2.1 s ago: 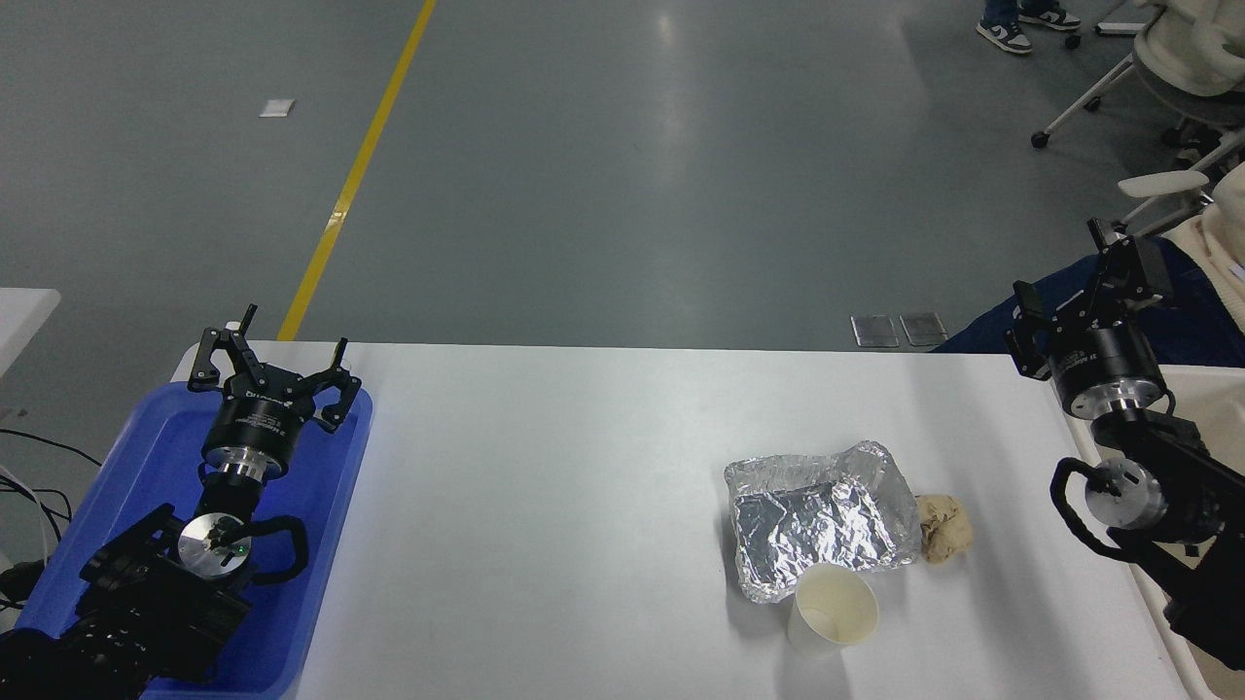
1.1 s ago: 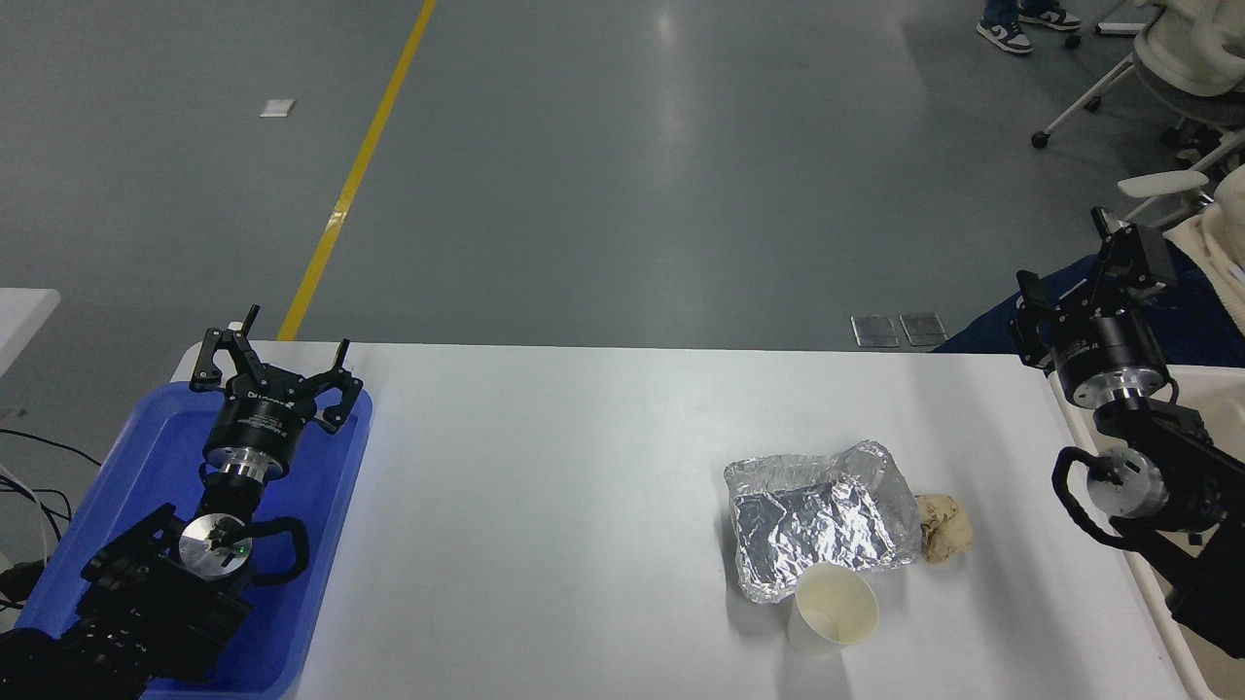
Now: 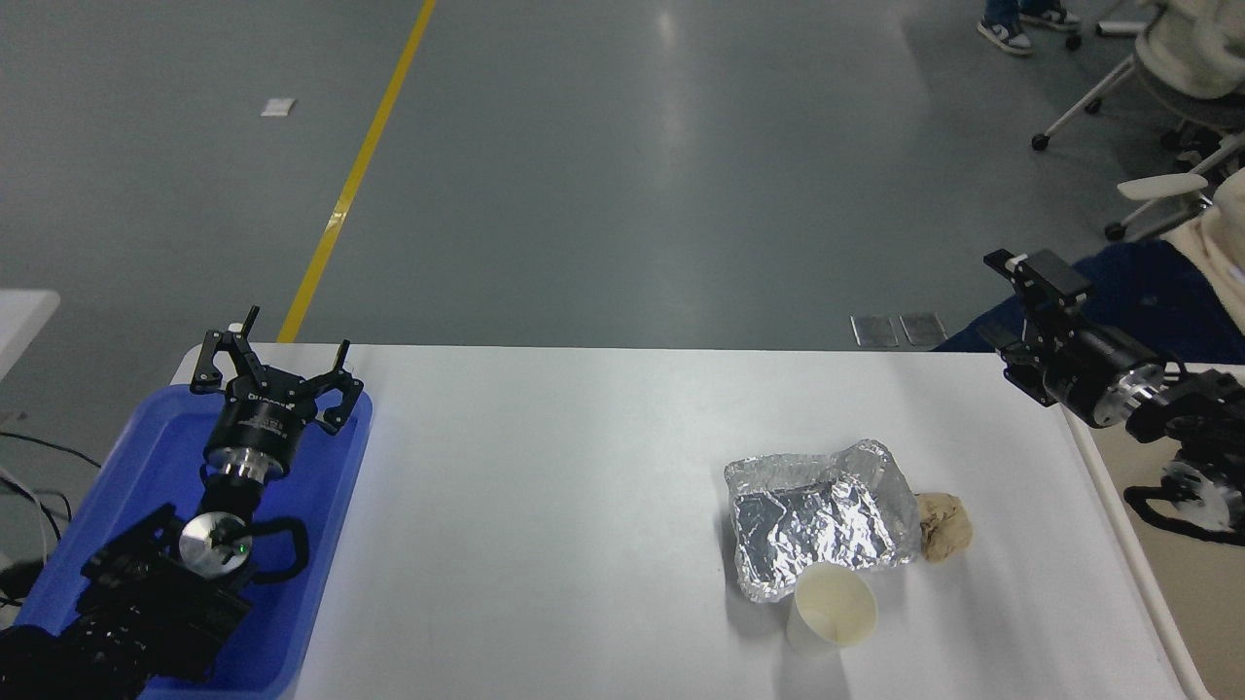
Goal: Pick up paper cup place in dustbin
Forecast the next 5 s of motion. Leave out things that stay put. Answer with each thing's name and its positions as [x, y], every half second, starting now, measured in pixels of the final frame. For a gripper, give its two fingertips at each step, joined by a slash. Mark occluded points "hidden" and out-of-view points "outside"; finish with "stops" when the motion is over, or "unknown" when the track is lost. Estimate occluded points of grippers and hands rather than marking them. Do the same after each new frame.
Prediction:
white paper cup: [833, 611] [833, 611] [833, 611] [833, 611] [833, 611] [833, 611] [833, 611] [833, 611] [833, 611] [819, 609] [874, 555]
robot's right gripper: [969, 269]/[973, 332] [968, 334]/[1027, 376] [984, 397]/[1076, 419] [997, 430]/[1104, 418] [986, 437]/[1086, 423] [956, 530]/[1038, 529] [881, 562]/[955, 565] [838, 598]/[906, 602] [854, 620]/[854, 620] [850, 628]/[850, 628] [918, 571]/[918, 571]

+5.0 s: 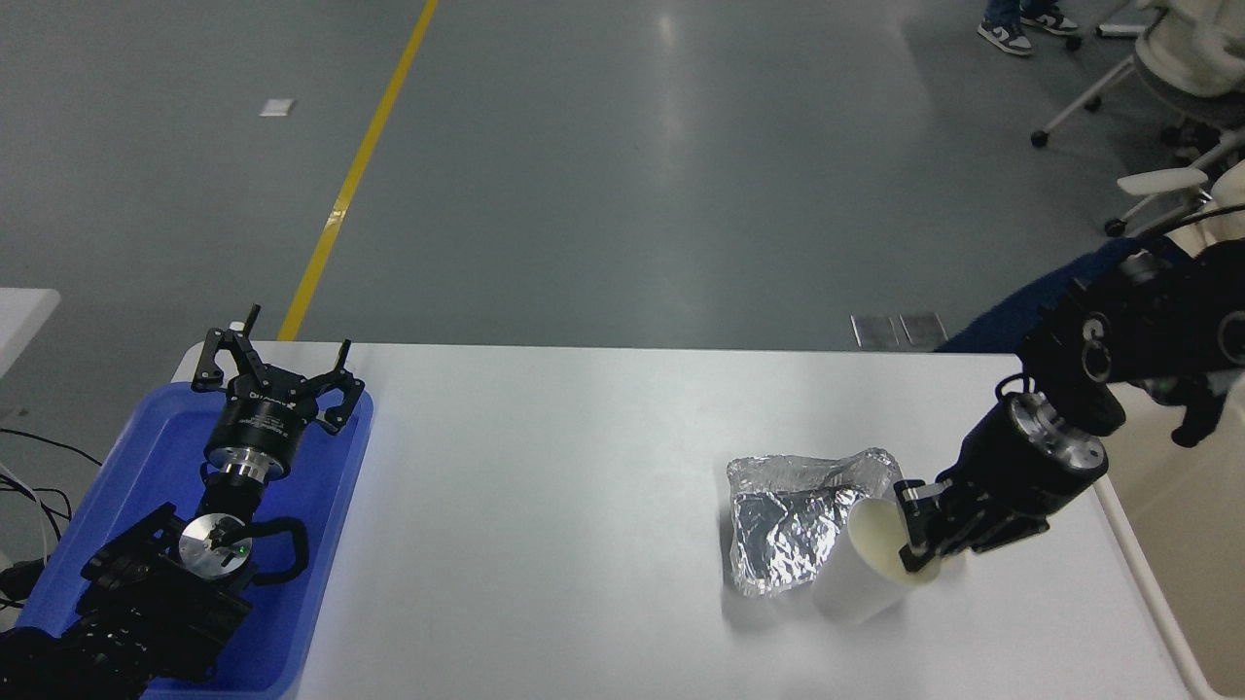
white paper cup: [873, 558] [900, 400] [949, 359] [1078, 385] [1187, 428] hidden hidden hidden [1179, 566] hidden hidden
robot's right gripper: [916, 575]/[916, 575] [950, 416]/[950, 416] [977, 367]/[977, 367] [1172, 402]/[1172, 402] outside outside outside outside outside outside [1180, 467]/outside

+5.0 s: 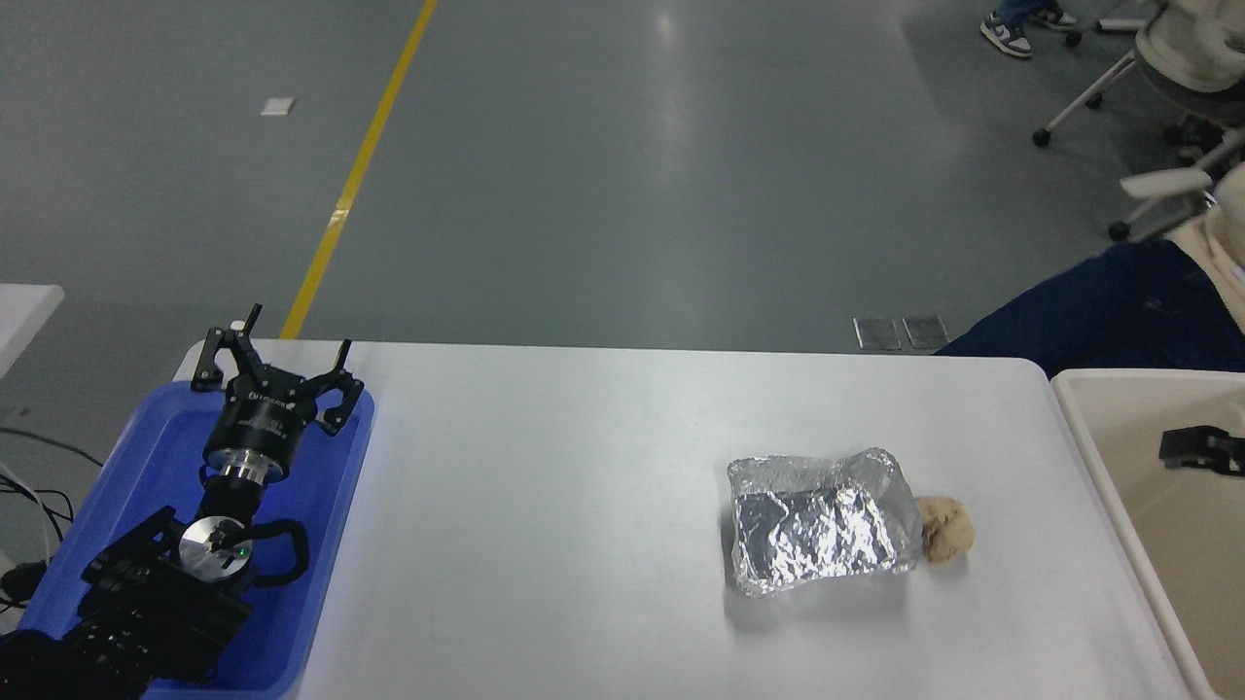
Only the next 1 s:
robot's right gripper: [1178, 466]/outside [1135, 417]/outside [1020, 334]/[1136, 324]

